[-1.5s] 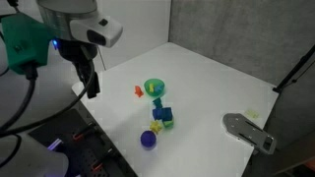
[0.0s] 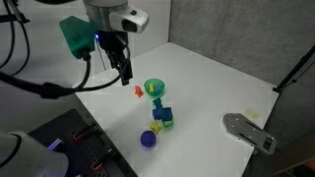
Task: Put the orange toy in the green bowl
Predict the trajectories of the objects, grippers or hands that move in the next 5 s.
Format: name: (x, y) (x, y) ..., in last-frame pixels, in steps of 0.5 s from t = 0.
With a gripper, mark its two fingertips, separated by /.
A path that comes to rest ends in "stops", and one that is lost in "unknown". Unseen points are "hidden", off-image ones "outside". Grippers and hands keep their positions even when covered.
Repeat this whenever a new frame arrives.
gripper: (124, 85)/(115, 70) (146, 87)/(138, 73) (147, 87)/(139, 77) (143, 87)/(135, 79) (143, 88)/(134, 81) (143, 88)/(134, 82) (140, 86)/(131, 80) (140, 87)/(132, 81) (141, 89)/(133, 83) (142, 91)/(135, 85) (142, 92)/(135, 85)

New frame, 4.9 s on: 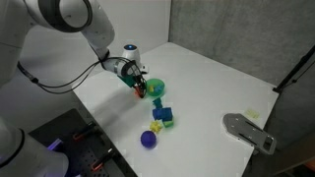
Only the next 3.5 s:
orange toy: (139, 91) (139, 91) (137, 87) (140, 76) (150, 76) (154, 85) (156, 90) (156, 90)
gripper: (142, 91)/(135, 85) (140, 92)/(135, 87) (138, 86)/(134, 83) (139, 74)/(136, 71) (152, 75)/(149, 72) (156, 80)/(148, 73) (149, 79)/(142, 72) (146, 72)/(138, 64)

